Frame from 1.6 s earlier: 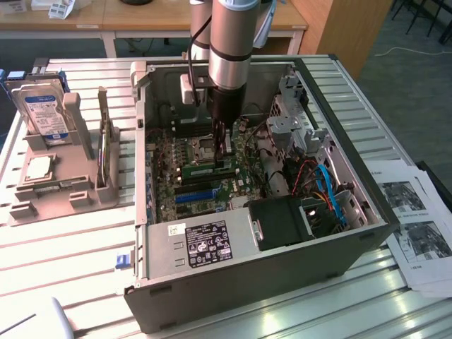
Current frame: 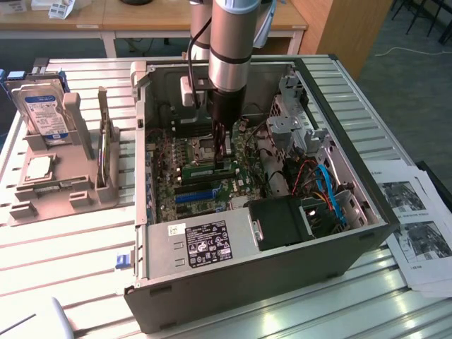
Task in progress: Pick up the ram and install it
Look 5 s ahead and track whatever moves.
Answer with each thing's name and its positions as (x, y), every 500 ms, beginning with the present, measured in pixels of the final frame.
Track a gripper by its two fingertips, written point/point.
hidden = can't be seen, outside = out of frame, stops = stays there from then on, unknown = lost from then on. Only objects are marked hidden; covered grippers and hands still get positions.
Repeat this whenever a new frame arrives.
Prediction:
black robot gripper: (219, 169)/(218, 166) (219, 169)/(218, 166) (219, 169)/(218, 166) (219, 169)/(218, 166) (219, 170)/(218, 165) (219, 170)/(218, 165) (219, 171)/(218, 164) (219, 169)/(218, 162) (220, 165)/(219, 157) (220, 160)/(219, 153) (221, 155)/(220, 148)

